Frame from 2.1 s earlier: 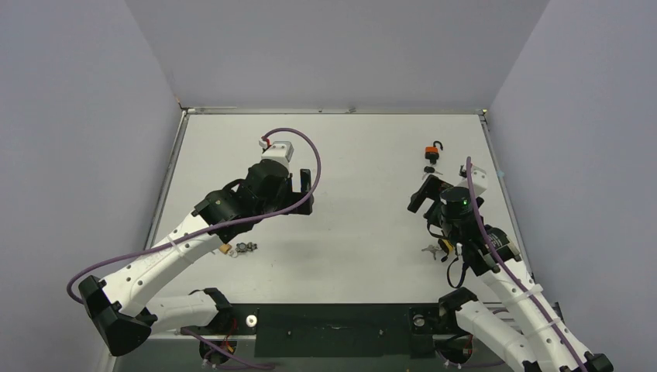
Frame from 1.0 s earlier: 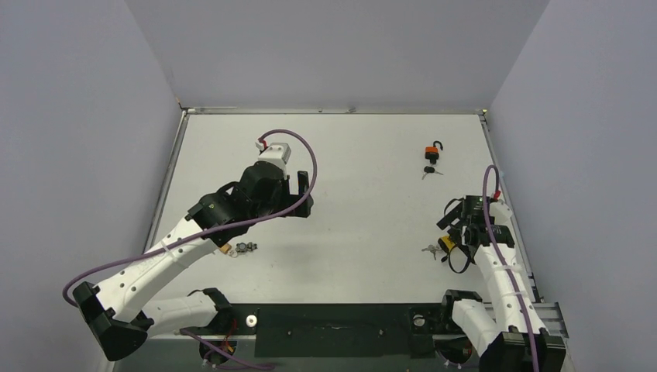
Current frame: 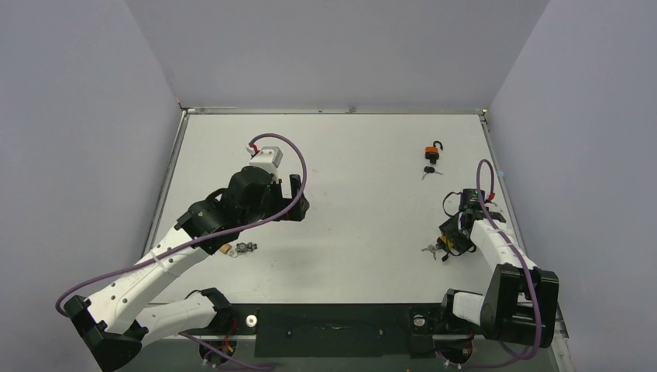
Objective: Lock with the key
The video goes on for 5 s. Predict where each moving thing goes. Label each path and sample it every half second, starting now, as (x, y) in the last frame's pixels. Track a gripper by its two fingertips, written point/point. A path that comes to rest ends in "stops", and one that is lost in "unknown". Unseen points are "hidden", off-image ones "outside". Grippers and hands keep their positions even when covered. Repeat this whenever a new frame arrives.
yellow padlock: (448, 240) (419, 223) (357, 207) (339, 211) (331, 212) (327, 212) (326, 202) (321, 158) (322, 162) stops
silver keys on ring: (432, 250) (411, 236) (360, 228) (349, 235) hidden hidden (337, 223) (337, 177) stops
robot's left gripper: (278, 201)/(308, 203) (296, 211)/(323, 215) (312, 203)/(332, 204) (317, 190)/(330, 189) (320, 199)/(330, 198) (326, 201)/(326, 201) (322, 189)/(322, 189) (309, 140)/(309, 140) (312, 146)/(312, 146) stops
robot's right gripper: (445, 236)/(452, 244) (416, 220)/(425, 228) (348, 196)/(359, 197) (337, 213)/(349, 208) (327, 215)/(339, 208) (328, 216)/(340, 208) (346, 188)/(372, 169) (316, 194)/(338, 167) (316, 176)/(344, 154) (316, 171)/(339, 154) (315, 167)/(329, 157)

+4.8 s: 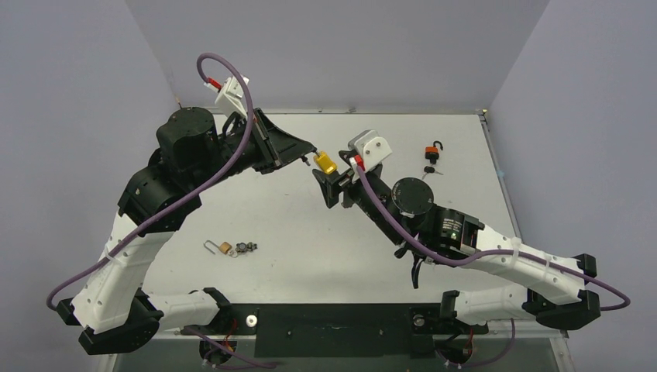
yellow padlock: (321, 160) (321, 170) (322, 185) (321, 196) (320, 195) (320, 192) (324, 181) (321, 172) (317, 168) (319, 164) (327, 155)
silver keys on ring: (336, 176) hidden hidden (338, 220) (337, 218) (338, 214) (343, 205) (340, 192) (338, 187) hidden hidden
robot's left gripper: (312, 145)/(312, 145) (311, 148)/(311, 148) (314, 176)/(314, 176) (310, 182)/(310, 182) (310, 181)/(310, 181) (311, 179)/(311, 180) (318, 170)/(318, 170) (311, 162)/(312, 162) (310, 161)/(311, 161) (321, 165)/(321, 165) (325, 158)/(325, 158)
robot's right gripper: (314, 169)/(334, 155) (316, 169)/(324, 163) (323, 199)/(327, 193) (322, 206)/(323, 200) (321, 202)/(321, 196) (321, 199)/(320, 194) (324, 184)/(325, 179) (318, 175)/(318, 170) (318, 171)/(316, 166) (317, 167)/(317, 161) (317, 159)/(319, 152)

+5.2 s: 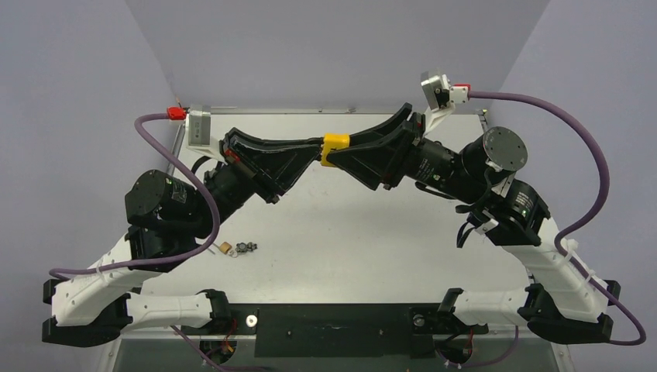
yellow padlock: (331, 150) (335, 144) (338, 137) (343, 128) (344, 160) (344, 193) (350, 190) (360, 169) (362, 162) stops
silver keys on ring: hidden hidden hidden hidden hidden hidden (361, 170) (380, 149) (385, 145) stops
robot's left gripper: (332, 152)/(332, 152) (337, 149)/(337, 149) (344, 145)/(344, 145) (351, 137)/(351, 137) (341, 167)/(344, 169) (344, 209)/(349, 215) (341, 211)/(346, 217) (338, 197)/(342, 203) (341, 175)/(343, 179) (345, 172)/(346, 175) (347, 174)/(347, 174)
robot's right gripper: (321, 153)/(324, 146) (321, 147)/(325, 140) (322, 140)/(326, 132) (325, 129)/(329, 120) (334, 163)/(337, 157) (336, 185)/(338, 180) (343, 179)/(345, 175) (359, 153)/(361, 151) (364, 147)/(365, 145) stops

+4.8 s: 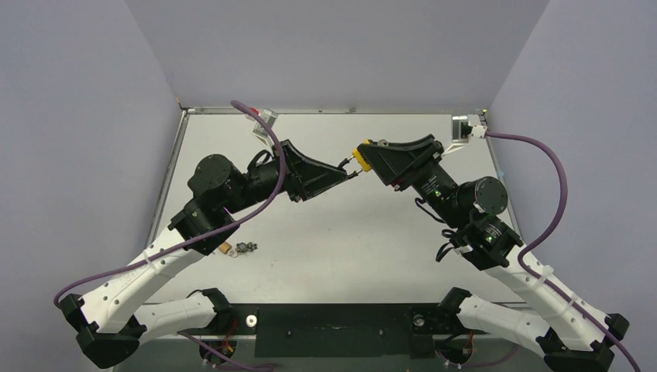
yellow padlock: (359, 160) (360, 160) (358, 159) (352, 160) (350, 158) (352, 154) (352, 150) (358, 142) (370, 137) (374, 130) (377, 128)
silver keys on ring: (382, 143) (384, 144) (381, 142) (374, 141) (373, 140) (376, 137) (376, 134) (383, 129) (396, 121) (401, 117) (405, 118)
robot's left gripper: (346, 174)/(347, 175) (347, 175)/(347, 175) (346, 173)/(346, 173) (343, 172)/(343, 172) (341, 172)/(341, 172) (345, 166)/(345, 166) (347, 161)/(347, 161) (353, 152)/(353, 152) (367, 149)/(367, 149) (369, 142)/(369, 142) (376, 134)/(376, 134)
robot's right gripper: (360, 145)/(361, 143) (358, 147)/(361, 144) (354, 146)/(357, 143) (343, 145)/(345, 142) (341, 148)/(344, 145) (342, 141)/(346, 139) (341, 138)/(344, 136) (346, 132)/(349, 131) (356, 125)/(358, 124) (356, 120)/(358, 121) (364, 116)/(366, 117)

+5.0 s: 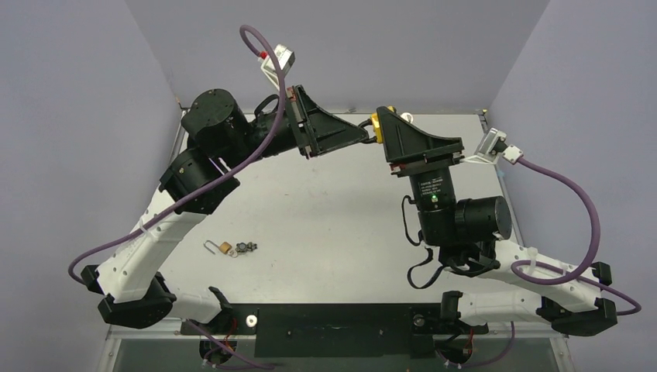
yellow padlock: (377, 127) (345, 164) (330, 171) (331, 178) (331, 180) (322, 164) (344, 177) (406, 229) (427, 247) stops
silver keys on ring: (406, 118) (365, 168) (345, 177) (347, 187) (347, 198) (359, 198) (386, 203) (434, 235) (443, 255) stops
robot's left gripper: (375, 135)/(375, 135) (334, 163)/(334, 163) (320, 165)/(320, 165) (322, 172)/(322, 172) (321, 170)/(321, 170) (308, 153)/(308, 153) (322, 161)/(322, 161) (402, 221)/(402, 221) (423, 239)/(423, 239) (412, 240)/(419, 238) (380, 204)/(392, 203)
robot's right gripper: (363, 117)/(365, 119) (329, 171)/(344, 168) (357, 178)/(370, 167) (345, 195)/(348, 185) (343, 195)/(343, 195) (356, 190)/(356, 190) (381, 186)/(381, 186) (439, 229)/(439, 229) (444, 258)/(444, 258) (439, 242)/(452, 258) (435, 181)/(452, 194)

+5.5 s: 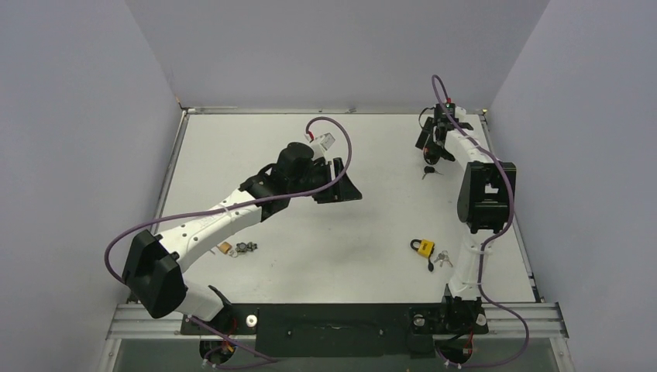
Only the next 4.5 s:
orange padlock: (433, 152) (433, 152) (432, 152) (405, 152) (368, 168) (358, 205) (355, 218) (355, 217) (355, 207) (354, 195)
black-headed keys on ring: (430, 171) (430, 171) (430, 171) (403, 171) (372, 194) (369, 240) (371, 255) (376, 251) (380, 237) (384, 221)
robot's left gripper: (350, 197)/(361, 196) (338, 194)/(349, 192) (334, 191)/(346, 189) (329, 175)/(341, 176) (324, 142)/(335, 152) (334, 165)/(335, 180) (338, 179)/(337, 190) (340, 188)/(339, 198) (342, 202)/(342, 203) (344, 191)/(344, 191)
robot's right gripper: (423, 148)/(442, 156) (425, 149)/(442, 154) (427, 149)/(434, 151) (400, 151)/(409, 152) (357, 170)/(365, 169) (352, 211)/(355, 206) (345, 223)/(348, 217) (346, 221)/(349, 215) (345, 220)/(348, 213) (347, 204)/(363, 189)

